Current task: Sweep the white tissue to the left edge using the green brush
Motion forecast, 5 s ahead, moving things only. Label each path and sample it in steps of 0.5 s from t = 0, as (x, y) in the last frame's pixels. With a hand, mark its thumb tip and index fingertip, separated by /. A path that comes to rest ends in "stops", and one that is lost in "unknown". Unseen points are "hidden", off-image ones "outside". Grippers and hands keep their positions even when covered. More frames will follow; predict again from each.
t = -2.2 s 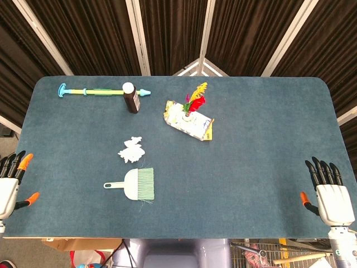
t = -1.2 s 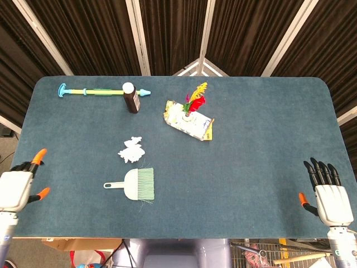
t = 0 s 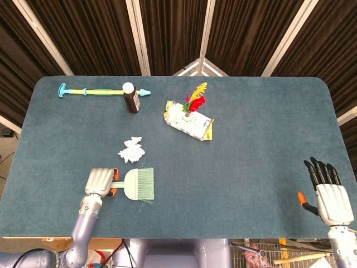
green hand brush: (134, 184) (135, 181) (141, 168) (140, 151) (106, 145) (94, 139) (116, 151) (88, 142) (61, 142) (87, 151) (121, 157)
large crumpled white tissue: (134, 151) (134, 151) (134, 151) (134, 151) hidden (62, 132) stops
ragged crumpled white tissue: (133, 143) (133, 143) (133, 143) (133, 143) hidden hidden (105, 140) stops
small crumpled white tissue: (124, 155) (124, 155) (124, 155) hidden hidden (88, 149) (88, 149) (88, 149) (88, 149) hidden hidden
round white tissue wad: (134, 157) (134, 157) (134, 157) (134, 156) (128, 156) (115, 164) (117, 166) (111, 160) (108, 157) hidden hidden
left robot hand: (115, 189)/(117, 179) (117, 185)/(119, 175) (124, 170)/(126, 159) (123, 153)/(125, 142) (90, 147)/(92, 136) (76, 141)/(78, 131) (100, 150)/(102, 140) (69, 148)/(72, 138) (44, 140)/(46, 127) (72, 145)/(74, 132) (108, 149)/(111, 138)

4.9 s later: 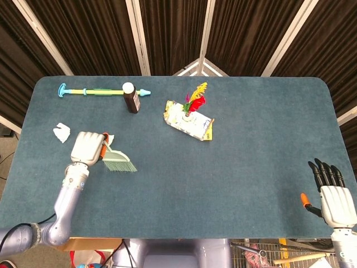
green hand brush: (117, 159) (139, 152) (148, 144) (143, 149) (118, 153) (79, 145) (108, 128) (109, 133) (72, 135) (85, 142) (108, 186)
ragged crumpled white tissue: (105, 140) hidden (105, 140) (105, 140) (105, 140) (105, 140) (105, 140) (102, 142) (84, 150) (80, 152) (80, 152)
small crumpled white tissue: hidden (88, 149) (88, 149) (88, 149) (83, 148) (63, 145) hidden (55, 145) (55, 145) hidden (55, 145)
round white tissue wad: hidden (118, 156) (118, 156) (118, 156) (110, 158) (78, 163) (76, 165) (76, 165) (76, 165) (76, 165) hidden
left robot hand: (103, 151)/(107, 139) (126, 142)/(130, 133) (140, 137)/(148, 128) (136, 143)/(144, 135) (108, 147)/(116, 139) (70, 137)/(78, 129) (97, 123)/(104, 113) (99, 126)/(106, 118) (60, 130)/(66, 120) (71, 136)/(76, 126) (100, 176)/(110, 168)

